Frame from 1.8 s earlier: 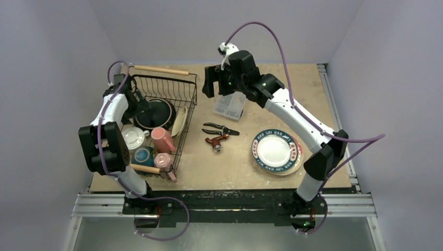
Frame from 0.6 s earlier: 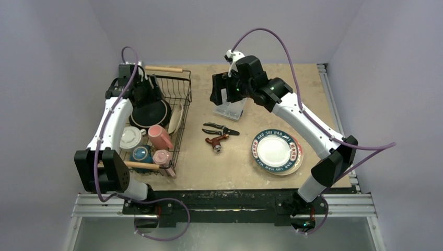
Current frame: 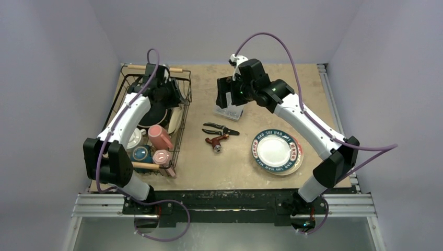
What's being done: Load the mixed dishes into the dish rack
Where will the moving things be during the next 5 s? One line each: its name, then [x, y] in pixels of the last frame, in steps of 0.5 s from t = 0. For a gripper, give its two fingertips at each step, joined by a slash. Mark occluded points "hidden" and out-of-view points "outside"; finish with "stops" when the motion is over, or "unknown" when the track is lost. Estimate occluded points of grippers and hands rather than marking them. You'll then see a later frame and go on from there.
cream plate: [175, 119] [175, 119] [175, 119] [170, 114] [177, 93] [226, 118] [195, 97] [178, 103] [178, 107] [174, 112] [170, 118]
left gripper: [183, 101]/[172, 106] [181, 103]/[172, 107] [182, 107]/[174, 109] [176, 102]/[168, 103] [183, 86]/[176, 90] [234, 115]/[229, 119] [201, 95]/[194, 100] [180, 95]/[176, 98] [180, 97]/[176, 100] [185, 99]/[176, 104] [185, 105]/[171, 109]
right gripper: [221, 108]/[236, 105] [224, 107]/[239, 105] [224, 107]/[239, 105] [224, 107]/[239, 105] [232, 100]/[247, 99] [277, 82]/[292, 89] [274, 84]/[289, 90] [263, 88]/[277, 92] [259, 88]/[273, 92] [256, 88]/[271, 92] [252, 92]/[267, 95]

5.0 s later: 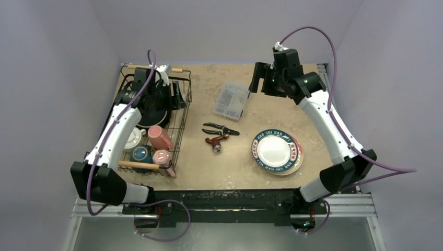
cream plate: [170, 118] hidden hidden [176, 121] stops
tall salmon-pink mug: [160, 137] [160, 137] [157, 138] [151, 142] [147, 145] stops
white handled bowl: [131, 137] [131, 137] [127, 136] [122, 134] stops
blue mug: [141, 155] [141, 155] [137, 155] hidden hidden hidden [123, 157] stops
pale pink mug: [163, 160] [163, 160] [158, 161] [145, 164] [137, 167] stops
left gripper: [185, 106]/[170, 110] [183, 125]/[171, 123] [179, 134]/[167, 130] [170, 142]/[159, 138] [165, 151]/[154, 147] [165, 135]/[153, 135] [165, 106]/[152, 117] [156, 117]/[146, 123] [154, 107]/[143, 114] [156, 119]/[143, 125] [158, 132]/[143, 138]
right gripper: [251, 92]/[267, 95] [250, 95]/[266, 97] [249, 96]/[265, 99] [249, 97]/[265, 100] [249, 99]/[264, 102] [250, 102]/[265, 105] [250, 106]/[265, 109] [251, 109]/[267, 112] stops

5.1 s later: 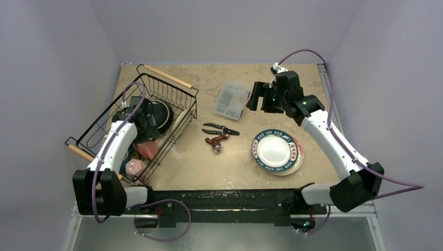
tall salmon-pink mug: [147, 146] [143, 142] [150, 122] [191, 91] [215, 98] [226, 107] [233, 128] [235, 146] stops
left gripper: [159, 136]/[143, 142] [153, 133]/[138, 138] [155, 115]/[144, 122] [191, 88]/[182, 98] [212, 95]/[201, 106] [194, 102]/[180, 112] [158, 110]/[145, 126] [148, 115]/[138, 137] [150, 116]/[141, 137] [151, 118]/[142, 136] [152, 120]/[144, 135]
right gripper: [250, 110]/[265, 112] [250, 110]/[265, 112] [242, 109]/[257, 113] [220, 111]/[237, 117] [221, 108]/[235, 114] [226, 110]/[235, 116] [230, 130]/[238, 133] [230, 151]/[237, 148] stops

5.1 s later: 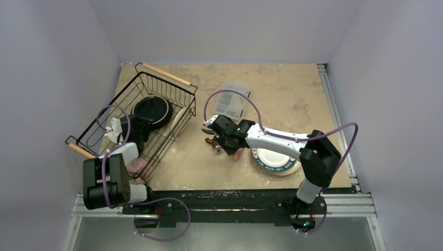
black plate: [152, 112] [151, 109] [150, 105] [150, 102] [150, 99] [150, 99] [150, 100] [153, 101] [160, 104] [162, 110] [163, 110]
left gripper: [152, 121]/[144, 135] [148, 118]/[141, 130] [143, 115]/[138, 126] [144, 107]/[140, 115] [144, 98]/[142, 104] [145, 96]/[143, 102] [147, 96]/[143, 101] [151, 96]/[147, 101] [158, 98]/[155, 101] [162, 104]/[159, 107] [164, 104]/[159, 107]

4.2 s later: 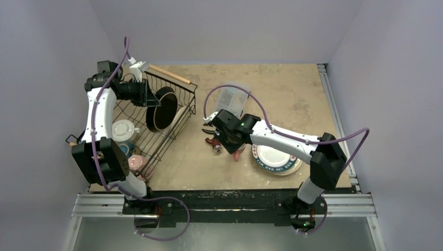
left gripper: [161, 103]/[159, 107] [163, 104]/[159, 107] [165, 105]/[159, 107] [167, 105]/[159, 107] [166, 110]/[156, 113] [166, 111]/[156, 114] [167, 112]/[156, 115] [166, 113]/[155, 115] [165, 111]/[157, 113] [165, 109]/[159, 112] [160, 104]/[155, 107]

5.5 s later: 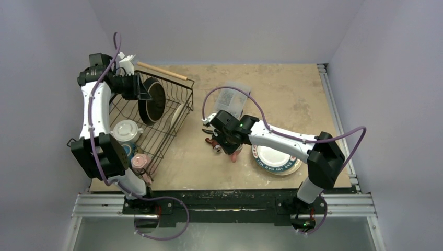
black plate: [152, 101] [144, 98] [136, 95] [132, 93] [130, 93] [130, 94] [125, 96] stops
tall salmon-pink mug: [234, 148] [237, 149] [240, 150] [239, 150] [239, 150] [239, 150] [239, 151] [239, 151] [239, 151] [236, 144] [225, 138]
left gripper: [152, 97]/[148, 101] [144, 94]/[140, 97] [138, 91]/[133, 94] [134, 89]/[129, 92] [131, 89]/[126, 92] [132, 89]/[127, 92] [124, 93]/[116, 95] [125, 92]/[113, 93] [124, 88]/[110, 92] [146, 83]/[135, 92] [189, 96]/[176, 103]
right gripper: [228, 154]/[235, 150] [231, 155]/[239, 151] [234, 156]/[242, 151] [234, 157]/[242, 152] [234, 157]/[242, 152] [234, 157]/[242, 152] [234, 157]/[242, 152] [234, 157]/[242, 153] [234, 157]/[242, 153] [231, 149]/[238, 147] [224, 142]/[230, 145]

